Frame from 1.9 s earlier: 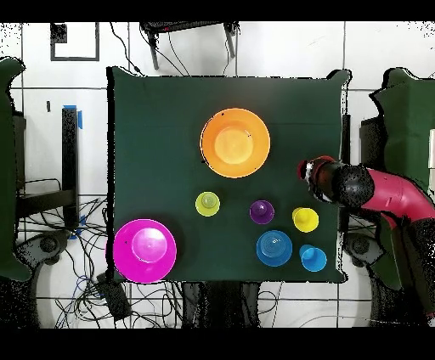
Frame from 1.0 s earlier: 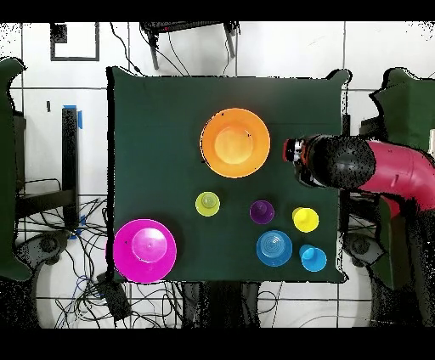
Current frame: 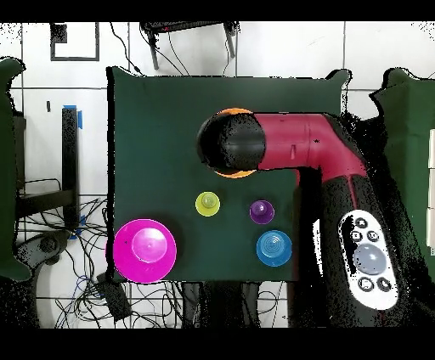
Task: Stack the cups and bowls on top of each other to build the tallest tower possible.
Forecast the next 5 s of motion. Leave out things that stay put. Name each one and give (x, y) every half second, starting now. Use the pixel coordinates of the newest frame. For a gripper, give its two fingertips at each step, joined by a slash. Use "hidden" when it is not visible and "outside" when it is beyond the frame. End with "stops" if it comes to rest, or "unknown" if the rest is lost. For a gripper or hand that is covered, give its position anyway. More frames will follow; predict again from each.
gripper: (240, 133)/(240, 133) (234, 140)/(234, 140) (236, 142)/(236, 142) (240, 144)/(240, 144) (246, 142)/(246, 142) (250, 135)/(250, 135) (250, 134)/(250, 134) (251, 136)/(251, 136) (251, 137)/(251, 137) (253, 138)/(253, 138) (246, 138)/(246, 138)

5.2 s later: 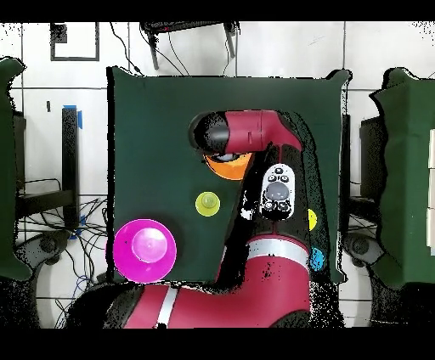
gripper: (242, 137)/(242, 137) (242, 139)/(242, 139) (243, 139)/(243, 139) (241, 138)/(241, 138) (235, 135)/(235, 135) (231, 133)/(231, 133) (225, 132)/(225, 132) (224, 132)/(224, 132) (225, 133)/(225, 133) (229, 132)/(229, 132) (235, 131)/(235, 131)

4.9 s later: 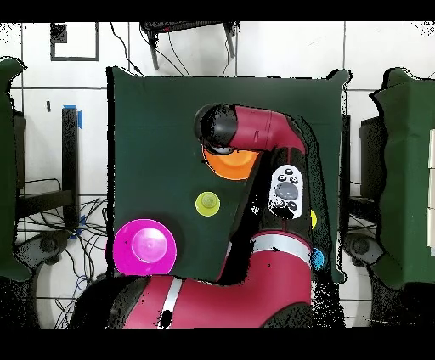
gripper: (235, 131)/(235, 131) (235, 133)/(235, 133) (226, 135)/(226, 135) (218, 136)/(218, 136) (218, 137)/(218, 137) (228, 135)/(228, 135) (235, 131)/(235, 131) (235, 130)/(235, 130) (233, 131)/(233, 131) (235, 130)/(235, 130) (237, 128)/(237, 128)

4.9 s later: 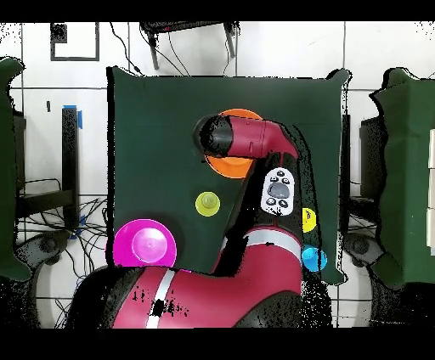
red cup: hidden (249, 142) (255, 148) (253, 151) (247, 151) (244, 151) (244, 151) (245, 149) (247, 146) (248, 141) (248, 139)
gripper: (236, 128)/(236, 128) (239, 133)/(239, 133) (247, 144)/(247, 144) (245, 146)/(245, 146) (238, 147)/(238, 147) (236, 147)/(236, 147) (236, 147)/(236, 147) (237, 145)/(237, 145) (238, 142)/(238, 142) (239, 135)/(239, 135) (239, 134)/(239, 134)

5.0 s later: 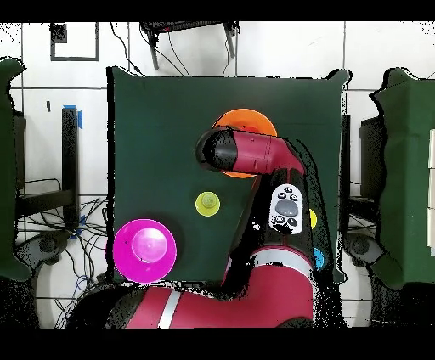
gripper: (239, 134)/(239, 134) (233, 130)/(246, 133) (233, 129)/(246, 133) (233, 129)/(246, 133) (234, 132)/(247, 136) (238, 130)/(252, 134) (233, 119)/(247, 123) (211, 115)/(225, 118) (205, 119)/(219, 122) (229, 108)/(244, 112) (253, 104)/(268, 109)

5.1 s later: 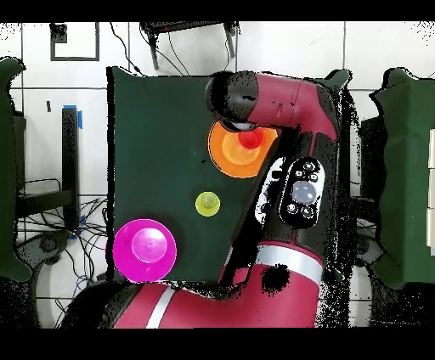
gripper: (253, 104)/(268, 109) (253, 106)/(267, 111) (278, 108)/(293, 114) (309, 106)/(324, 114) (321, 104)/(336, 112) (320, 115)/(335, 124) (315, 146)/(329, 156) (325, 167)/(339, 178) (338, 177)/(351, 188) (336, 177)/(349, 187) (329, 174)/(343, 184)

